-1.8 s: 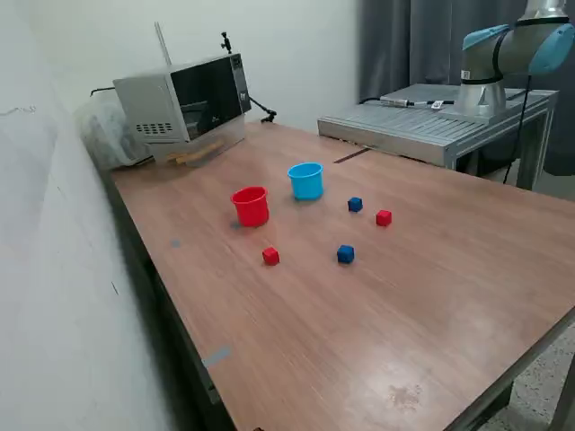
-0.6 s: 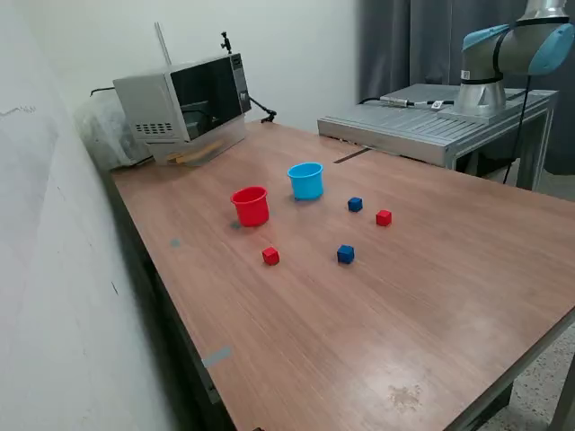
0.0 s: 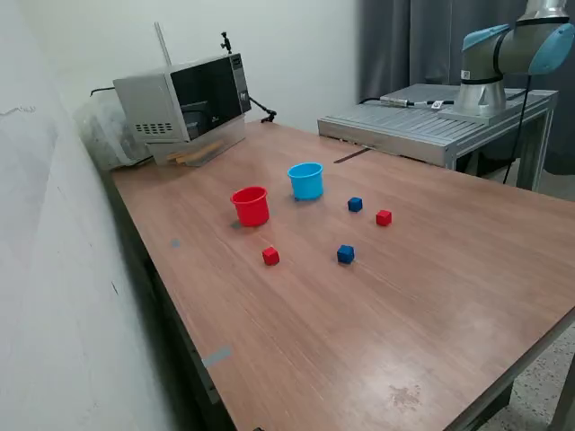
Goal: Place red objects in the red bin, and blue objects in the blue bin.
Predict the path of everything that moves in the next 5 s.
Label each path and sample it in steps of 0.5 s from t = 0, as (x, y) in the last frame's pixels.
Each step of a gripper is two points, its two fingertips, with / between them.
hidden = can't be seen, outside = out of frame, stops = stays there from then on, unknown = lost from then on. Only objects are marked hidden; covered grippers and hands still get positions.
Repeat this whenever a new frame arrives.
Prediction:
gripper: outside outside outside outside outside (351, 81)/(381, 83) (331, 156)/(355, 164) (341, 171)/(365, 180) (351, 177)/(380, 184) (353, 186)/(383, 191) (349, 194)/(378, 199)

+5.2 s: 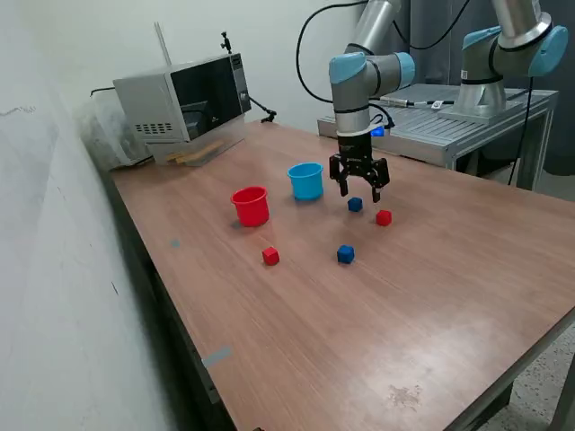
blue cube: (355, 205) (355, 205) (355, 205) (355, 205) (349, 203) (351, 195) (340, 160) (308, 147) (299, 148) (296, 148) hidden
gripper: (346, 195)/(376, 201) (342, 197)/(371, 203) (342, 200)/(371, 207) (338, 200)/(366, 206) (348, 206)/(348, 206) (350, 198)/(350, 198) (336, 163)/(336, 163) (305, 150)/(305, 150) (296, 152)/(296, 152) (293, 151)/(293, 151) (285, 142)/(302, 149)

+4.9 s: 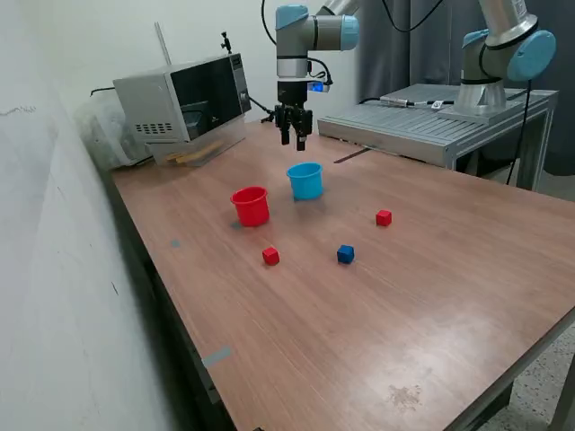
red cube: (384, 218) (384, 218) (384, 218) (384, 218) (384, 218) (384, 218) (384, 218) (384, 218) (384, 218) (384, 218) (376, 200)
gripper: (285, 142)/(302, 149) (292, 138)/(312, 144) (341, 107)/(375, 109) (388, 112)/(431, 111) (387, 167)/(427, 170) (380, 203)/(418, 209) (373, 211)/(409, 218) (366, 210)/(400, 217) (369, 211)/(403, 217) (387, 218)/(387, 218) (379, 201)/(379, 201)

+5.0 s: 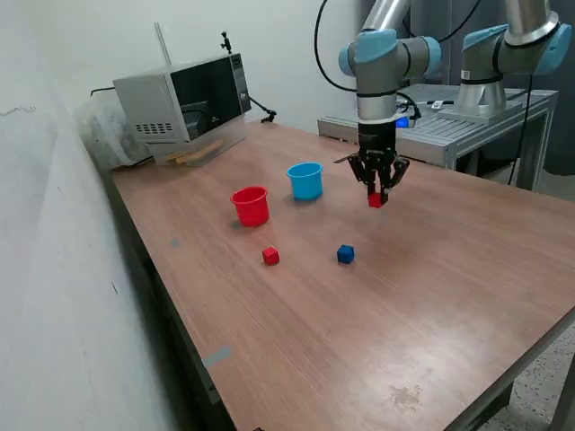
red cube: (376, 200) (344, 158) (300, 157) (265, 161) (247, 171) hidden hidden hidden hidden hidden hidden
gripper: (379, 201)/(379, 201) (347, 160)/(347, 160) (295, 154)/(295, 154) (266, 163)/(266, 163) (250, 172)/(250, 172) (241, 174)/(241, 174) (236, 163)/(249, 176) (243, 160)/(260, 173) (268, 144)/(293, 155) (283, 140)/(312, 149) (281, 173)/(311, 185)

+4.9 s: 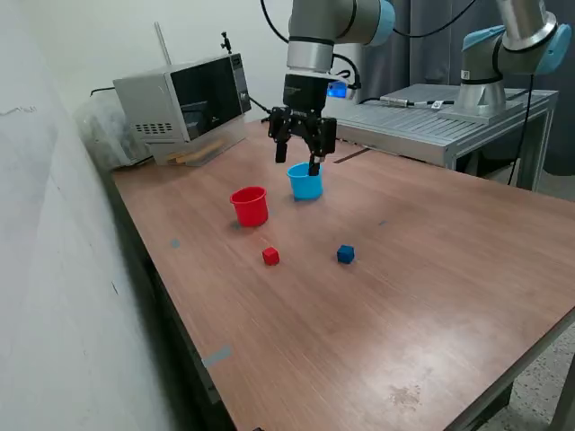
red cube: (270, 256) (270, 256) (270, 256) (270, 256) (270, 256) (270, 256) (269, 255) (266, 228) (264, 183) (258, 164) (254, 166)
gripper: (282, 163)/(313, 175) (279, 212)/(308, 227) (275, 238)/(302, 255) (264, 239)/(289, 257) (261, 239)/(284, 256) (262, 243)/(284, 261) (269, 255)/(269, 255) (265, 237)/(265, 237) (263, 161)/(263, 161) (254, 146)/(254, 146) (256, 169)/(256, 169)

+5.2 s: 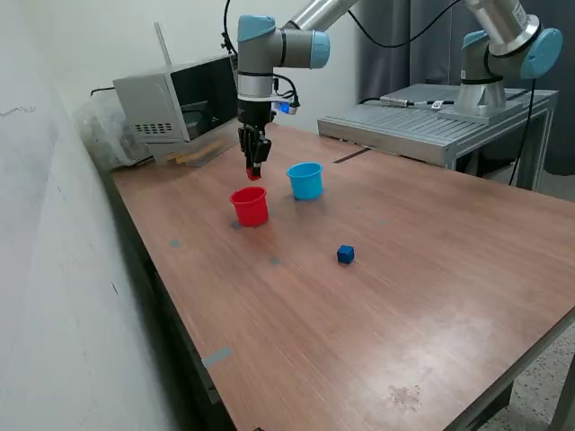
gripper: (253, 174)/(253, 174) (245, 181)/(245, 181) (242, 182)/(242, 182) (236, 166)/(248, 178) (258, 105)/(279, 113) (330, 42)/(368, 43) (326, 62)/(369, 64) (322, 205)/(361, 217) (330, 257)/(366, 271) (324, 260)/(359, 274) (318, 248)/(353, 262)

